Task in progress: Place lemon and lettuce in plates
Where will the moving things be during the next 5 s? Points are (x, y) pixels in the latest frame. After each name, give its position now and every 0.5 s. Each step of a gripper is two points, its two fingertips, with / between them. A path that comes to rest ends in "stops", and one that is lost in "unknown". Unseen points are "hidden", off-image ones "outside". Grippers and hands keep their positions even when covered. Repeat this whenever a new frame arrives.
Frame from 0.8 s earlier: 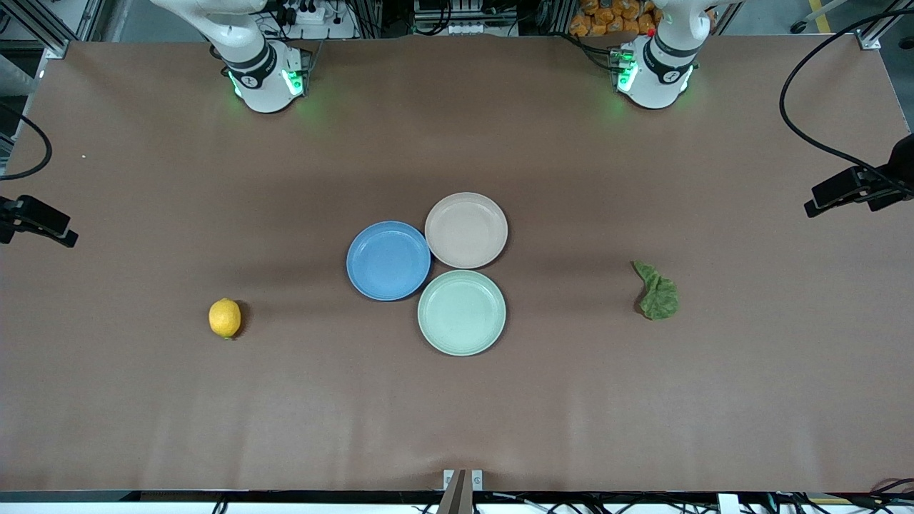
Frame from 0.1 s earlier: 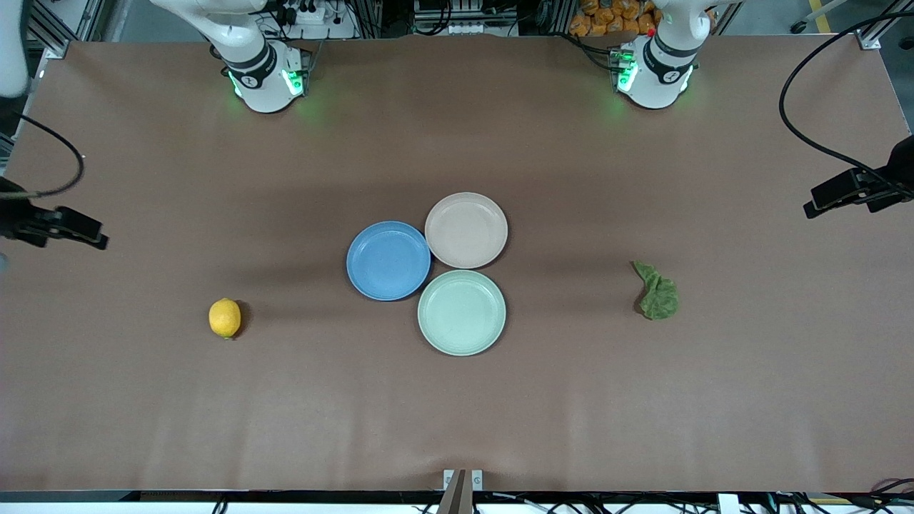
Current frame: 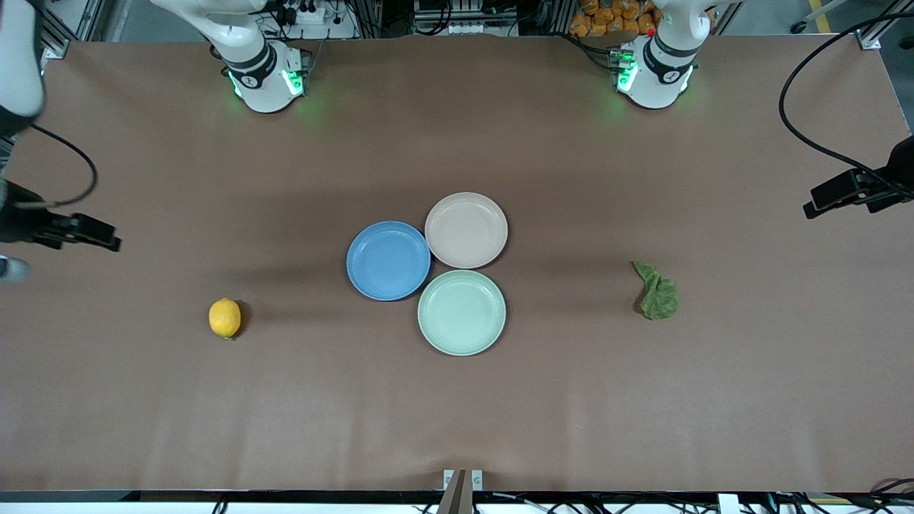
yellow lemon: (224, 318) (224, 318) (224, 318) (224, 319) (224, 320) (287, 304) (348, 287) (380, 266) stops
green lettuce leaf: (657, 293) (657, 293) (657, 293) (657, 293) (657, 293) (657, 293) (657, 293) (657, 293) (658, 290) (648, 285) (579, 249)
robot's left gripper: (808, 214)/(865, 208) (756, 261)/(804, 256) (681, 281)/(722, 280) (644, 299)/(681, 298) (638, 301)/(675, 300) (633, 301)/(670, 301) (635, 302)/(667, 302) (640, 303)/(661, 302) (650, 304)/(654, 304) (658, 299)/(659, 299) (614, 261)/(615, 261)
robot's right gripper: (63, 244)/(116, 246) (138, 275)/(182, 276) (188, 302)/(227, 301) (199, 314)/(236, 313) (214, 316)/(239, 316) (252, 307)/(277, 310) (338, 276)/(362, 282) (370, 255)/(394, 260) (373, 255)/(399, 260) (321, 257)/(361, 268) (212, 253)/(259, 268)

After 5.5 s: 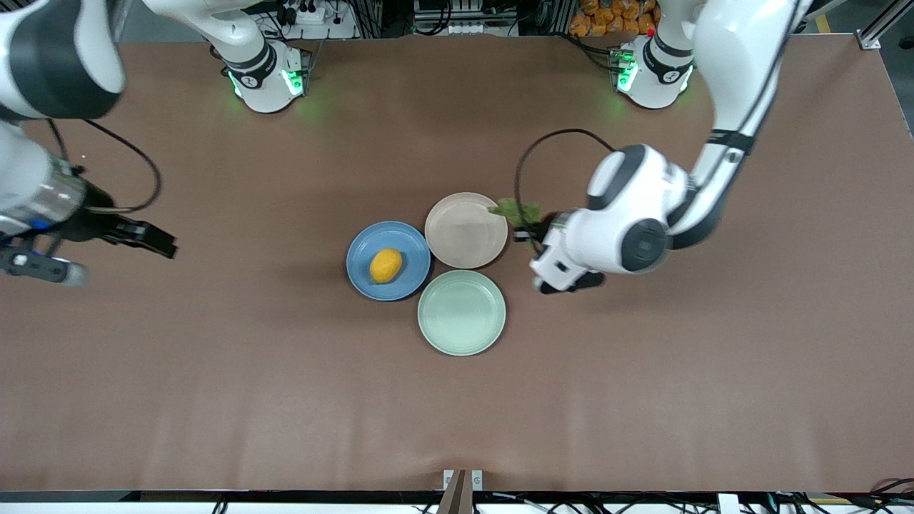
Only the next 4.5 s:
green lettuce leaf: (517, 216) (475, 223) (469, 226) (470, 232) stops
robot's left gripper: (524, 228)/(525, 228) (483, 232)/(484, 232) (476, 232)/(477, 232) (470, 232)/(481, 229) (485, 259)/(520, 248) (582, 288)/(623, 279) (655, 282)/(703, 276) (757, 251)/(811, 239) (783, 236)/(840, 225) (771, 235)/(828, 225)
robot's right gripper: (120, 239)/(171, 252) (68, 238)/(118, 252) (48, 232)/(101, 244) (60, 233)/(113, 244) (94, 236)/(146, 244) (85, 225)/(137, 231) (89, 247)/(142, 252) (82, 247)/(136, 249) (85, 244)/(141, 245) (73, 238)/(131, 239)

